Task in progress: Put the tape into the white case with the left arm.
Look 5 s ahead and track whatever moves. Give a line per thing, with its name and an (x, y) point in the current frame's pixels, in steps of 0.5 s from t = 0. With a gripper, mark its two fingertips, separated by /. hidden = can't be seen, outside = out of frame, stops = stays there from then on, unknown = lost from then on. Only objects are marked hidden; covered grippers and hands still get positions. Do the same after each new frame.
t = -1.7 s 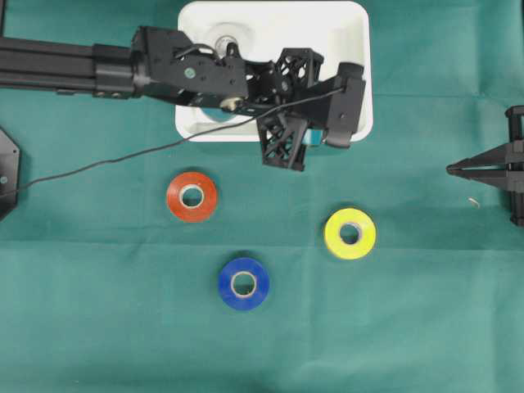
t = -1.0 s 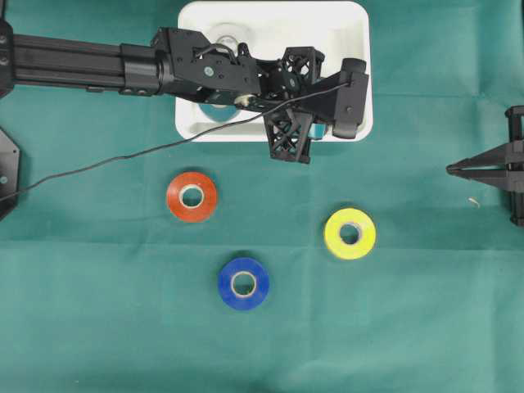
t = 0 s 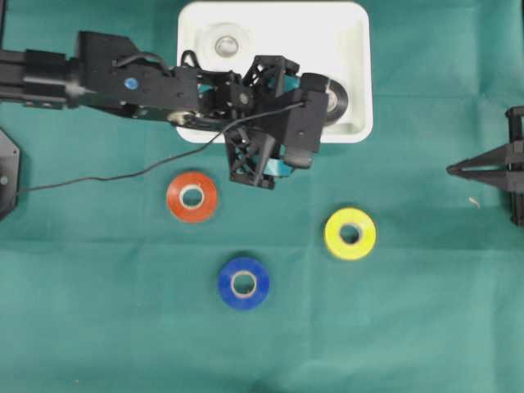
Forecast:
robot's left gripper: (315, 114)/(305, 162) (275, 116)/(268, 166) (224, 118)/(219, 169) (179, 132)/(174, 181) (161, 147)/(154, 196) (159, 169)/(148, 218) (157, 180)/(144, 227) (182, 199)/(167, 245) (233, 227)/(216, 271) (257, 241)/(240, 283) (270, 256)/(252, 297)

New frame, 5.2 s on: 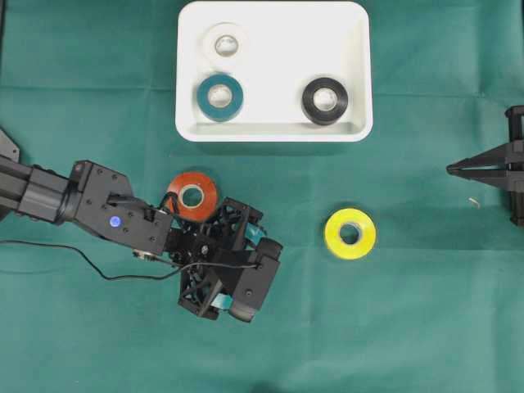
blue tape roll: hidden (243, 283) (244, 286) (244, 286) (245, 283) (252, 245) (263, 181) (275, 118) (277, 105) stops
robot's left gripper: (268, 257)/(250, 296) (266, 257)/(248, 296) (261, 270)/(255, 283) (259, 270)/(253, 282) (260, 273)/(253, 286) (264, 229)/(259, 243) (274, 157)/(271, 171) (280, 91)/(279, 105) (277, 71)/(278, 84) (276, 64)/(277, 97) (260, 108)/(258, 144)

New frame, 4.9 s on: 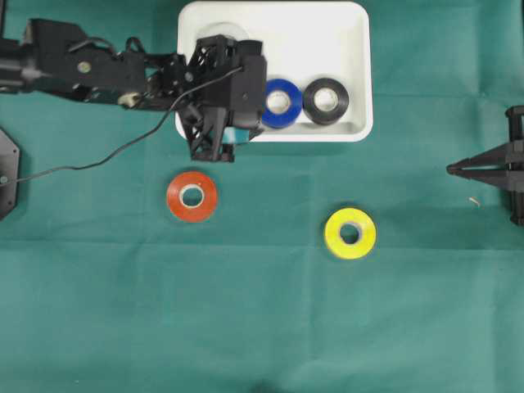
robot's left gripper: (264, 96)/(262, 131) (243, 142)/(238, 178) (211, 164)/(203, 201) (177, 173)/(169, 209) (158, 169)/(150, 206) (163, 173)/(155, 209) (170, 175)/(161, 211) (216, 193)/(207, 228) (255, 204)/(245, 239) (296, 219)/(278, 272) (332, 233)/(310, 283)

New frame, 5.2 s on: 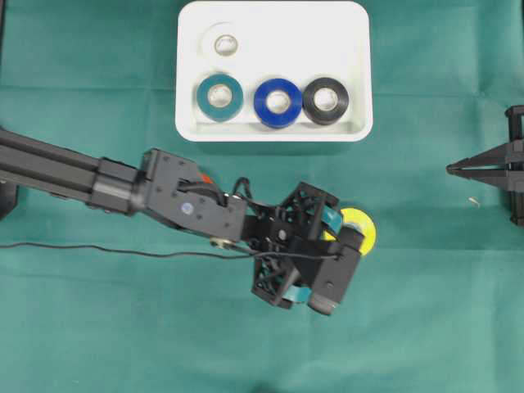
yellow tape roll: (350, 233) (350, 233) (350, 233) (349, 231) (348, 228) (344, 213) (334, 175) (326, 124) (323, 71) (320, 66) (322, 65)
robot's left gripper: (344, 237)/(321, 287) (356, 236)/(335, 283) (355, 230)/(336, 275) (349, 243)/(342, 258) (345, 242)/(339, 256) (351, 240)/(345, 255) (336, 221)/(330, 236) (325, 140)/(321, 155) (323, 79)/(321, 94) (324, 74)/(322, 89) (328, 55)/(322, 110)

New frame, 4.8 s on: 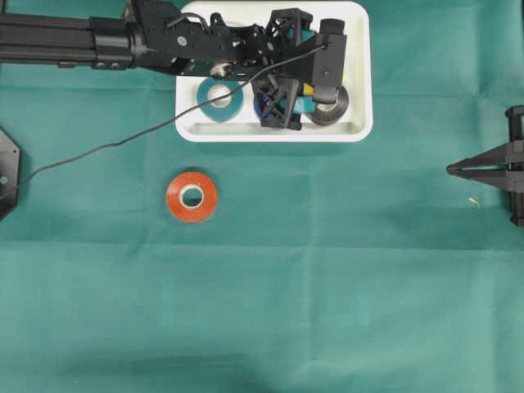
robot's left gripper: (328, 63)/(324, 100) (329, 59)/(322, 113) (322, 89)/(312, 146) (281, 114)/(274, 173) (230, 121)/(224, 181) (182, 122)/(176, 182) (173, 134)/(165, 194) (184, 153)/(173, 211) (200, 177)/(185, 233) (199, 193)/(185, 244) (201, 195)/(188, 246)

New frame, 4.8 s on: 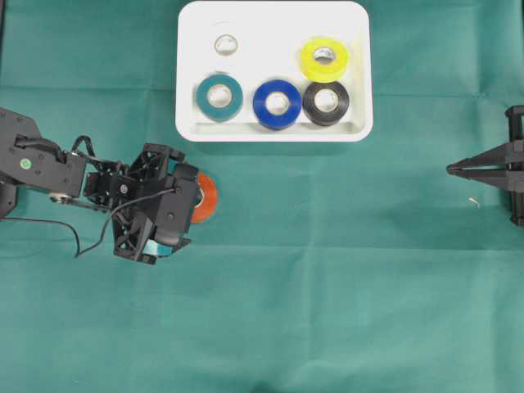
red tape roll: (192, 196) (192, 196) (192, 196) (190, 200) (191, 203) (202, 201) (218, 183) (236, 138) (254, 85) (265, 63) (273, 48)
robot's left gripper: (203, 194)/(188, 246) (200, 196)/(188, 246) (195, 198)/(184, 247) (192, 215)/(189, 230) (193, 216)/(190, 229) (205, 214)/(201, 228) (217, 204)/(214, 219) (241, 147)/(239, 163) (267, 85)/(267, 100) (277, 55)/(278, 69) (278, 40)/(280, 92)

